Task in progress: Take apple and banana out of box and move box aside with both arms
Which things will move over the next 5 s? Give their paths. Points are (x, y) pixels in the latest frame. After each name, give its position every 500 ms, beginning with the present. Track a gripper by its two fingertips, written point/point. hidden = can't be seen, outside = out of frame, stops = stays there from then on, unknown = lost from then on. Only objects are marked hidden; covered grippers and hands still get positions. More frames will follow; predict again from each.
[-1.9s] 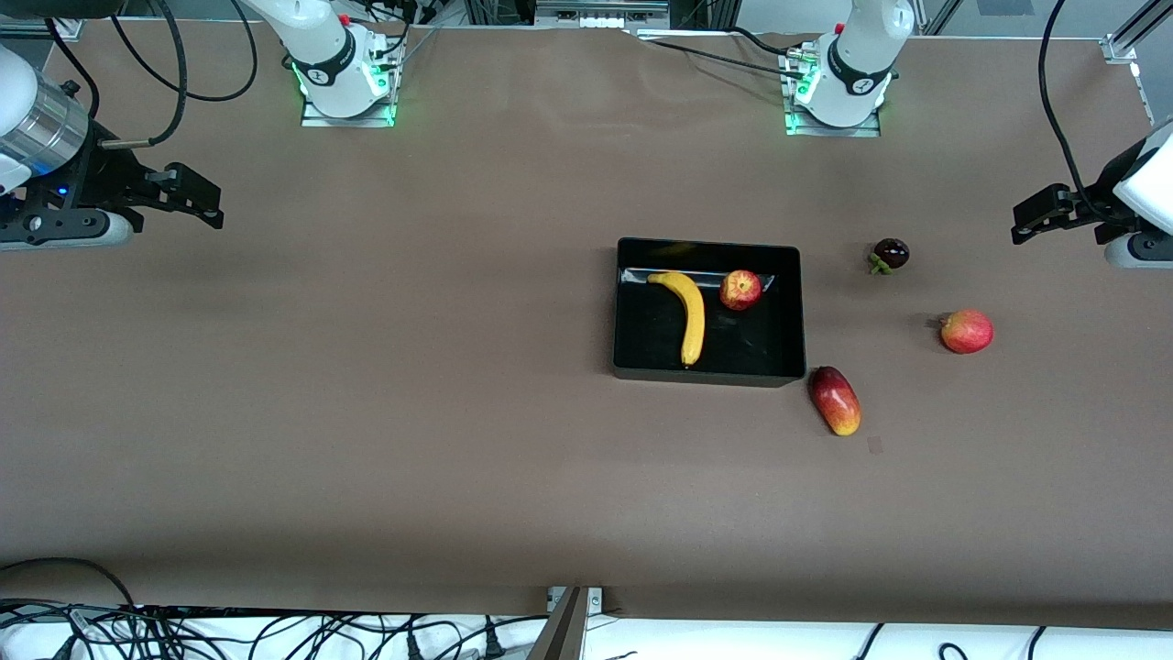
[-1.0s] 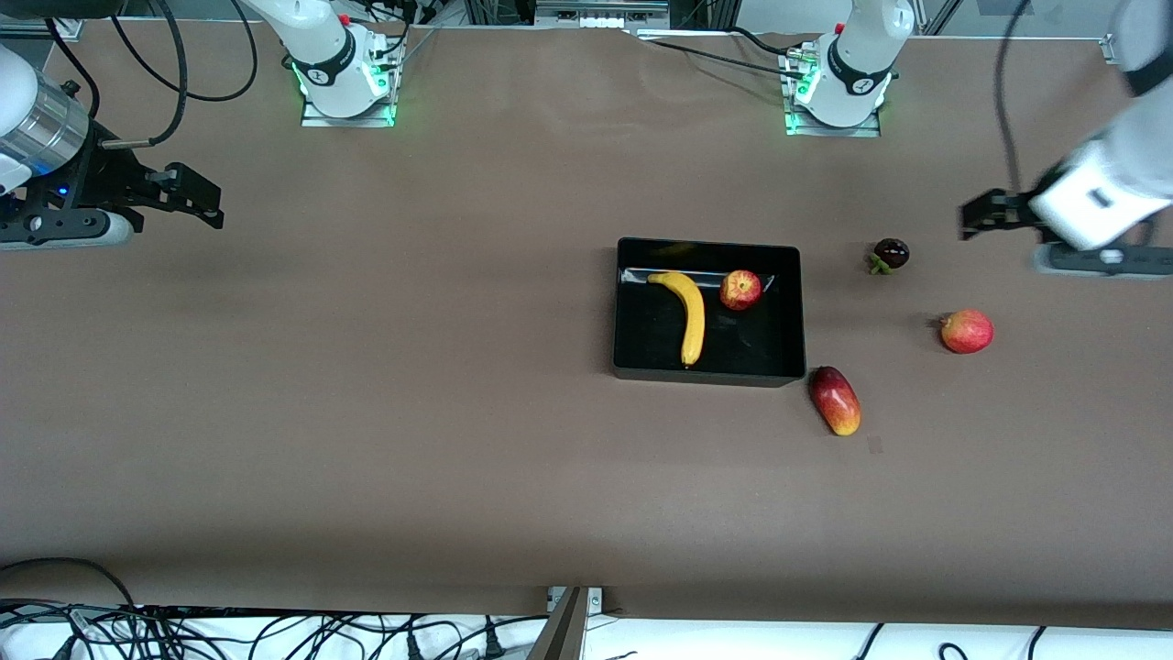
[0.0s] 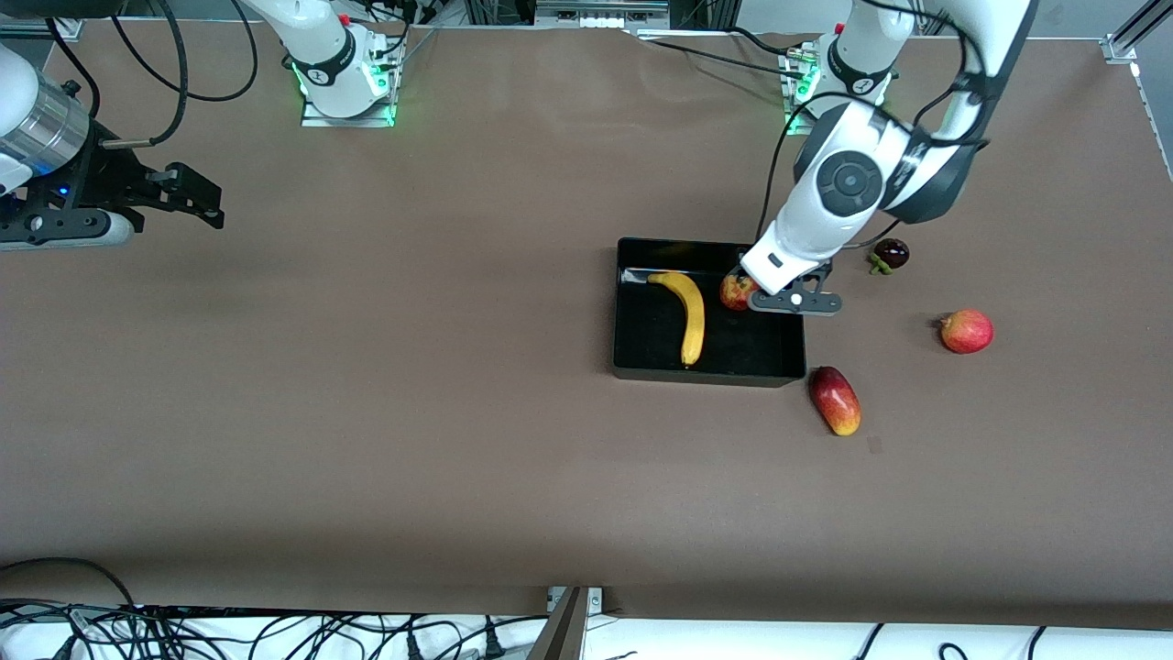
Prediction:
red apple: (740, 290) (740, 290) hidden hidden hidden hidden hidden (832, 286) stops
robot's left gripper: (740, 279)/(792, 282) (719, 283)/(766, 288) (715, 283)/(760, 287) (728, 280)/(759, 283) (796, 262)/(834, 262) (831, 275)/(864, 281) (815, 280)/(847, 287) (836, 276)/(887, 285) (784, 283)/(838, 292) (676, 300)/(725, 304) (666, 304)/(707, 305)
robot's right gripper: (145, 226)/(217, 222) (145, 226)/(217, 222) (145, 226)/(217, 222) (145, 226)/(217, 222) (145, 226)/(217, 222) (144, 232)/(217, 228) (176, 246)/(247, 240) (299, 271)/(364, 256) (296, 281)/(361, 267) (251, 275)/(317, 263) (236, 273)/(303, 262)

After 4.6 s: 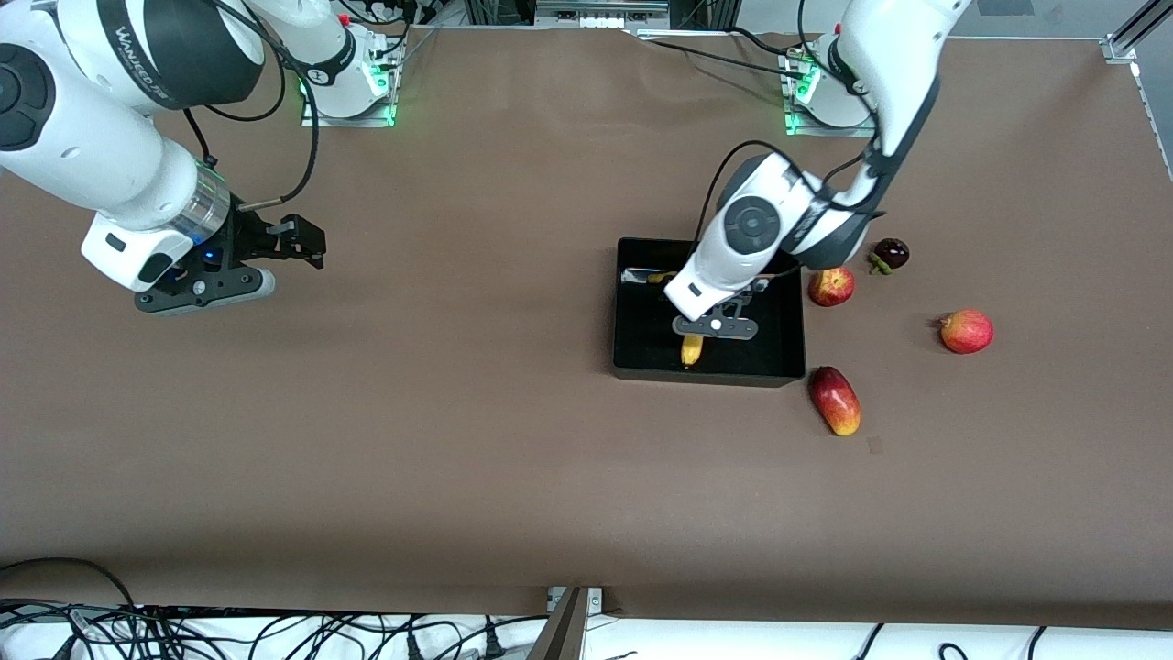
yellow banana: (686, 313) (698, 314) (711, 315) (747, 318) (849, 330) (903, 351) (905, 358) stops
robot's left gripper: (673, 301)/(721, 304) (669, 305)/(707, 305) (681, 310)/(698, 310) (734, 305)/(754, 304) (882, 326)/(904, 330) (924, 348)/(944, 352) (895, 354)/(919, 359) (909, 349)/(962, 359) (969, 280)/(1036, 289) (1014, 223)/(1092, 232) (1003, 227)/(1078, 237)
robot's right gripper: (249, 274)/(316, 262) (231, 273)/(299, 263) (214, 273)/(282, 263) (212, 271)/(282, 262) (196, 271)/(266, 263) (190, 264)/(262, 256) (180, 262)/(253, 253) (176, 262)/(249, 254) (167, 268)/(239, 262) (132, 260)/(206, 256) (133, 260)/(207, 256)

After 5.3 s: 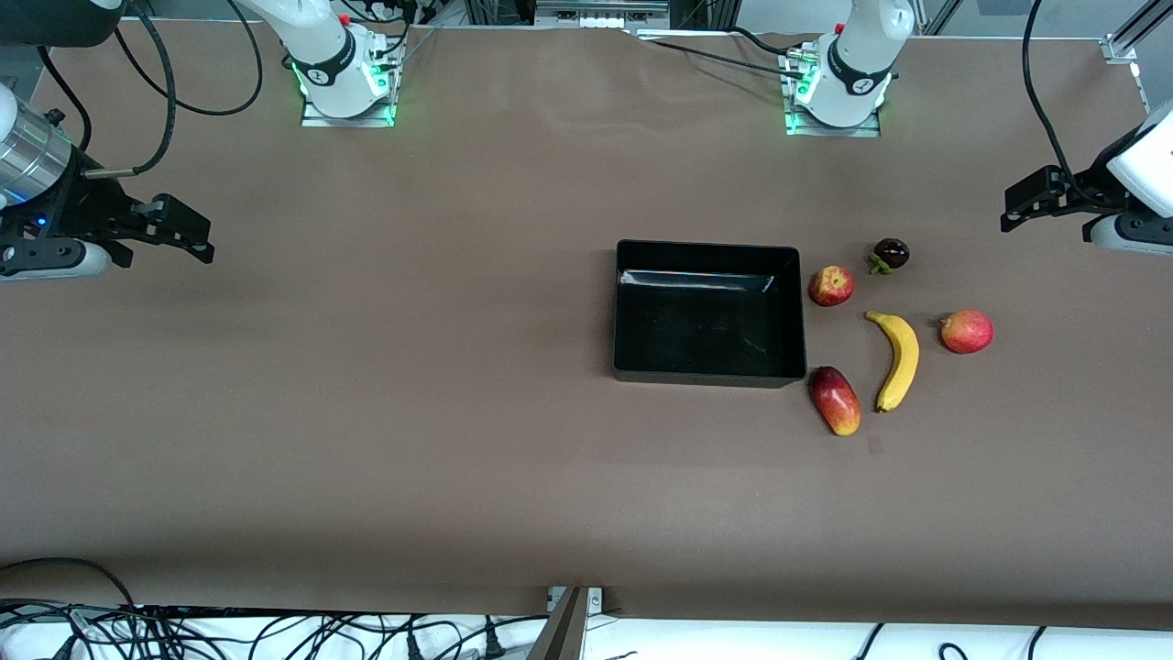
black box: (709, 313) (709, 313) (709, 313) (709, 313) (709, 313) (709, 313) (700, 317) (636, 332) (470, 345) (345, 332) (348, 333)
robot's right gripper: (133, 260)/(207, 256) (130, 260)/(204, 257) (187, 264)/(257, 258) (390, 297)/(452, 300) (543, 302)/(594, 311) (582, 293)/(628, 300) (601, 302)/(609, 303) (558, 320)/(561, 321) (354, 345)/(357, 345) (250, 336)/(253, 336) (254, 336)/(256, 336)

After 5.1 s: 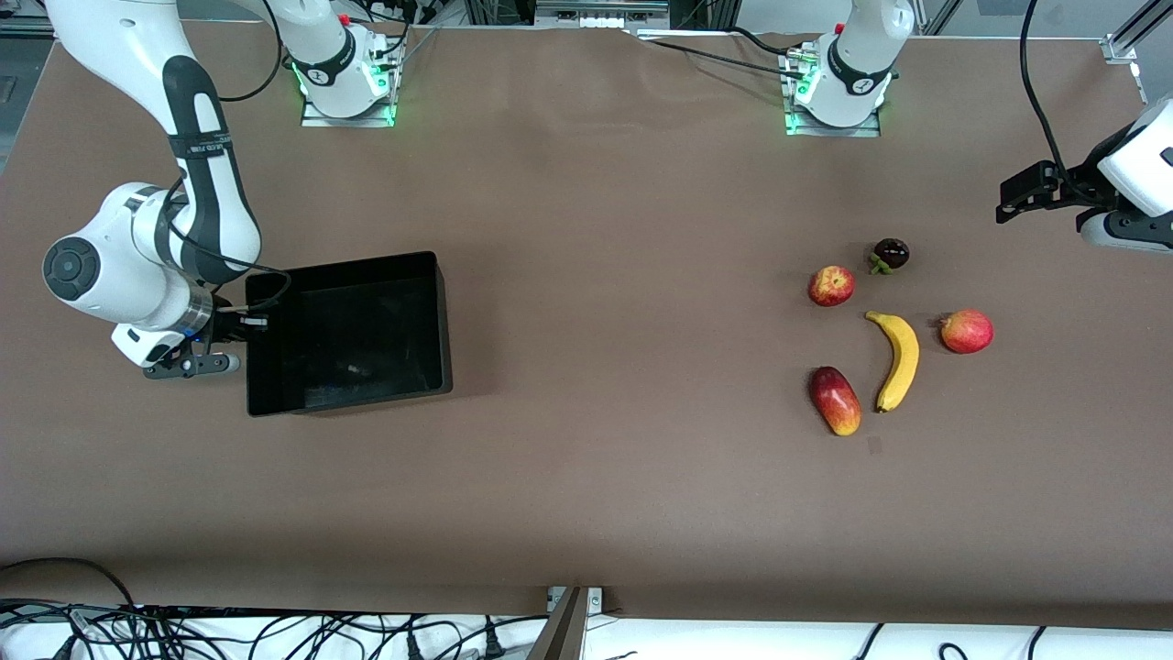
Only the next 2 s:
robot's right gripper: (258, 338)/(261, 338) (231, 357)/(268, 352) (171, 330)/(230, 321) (172, 261)/(240, 253) (178, 247)/(247, 238)

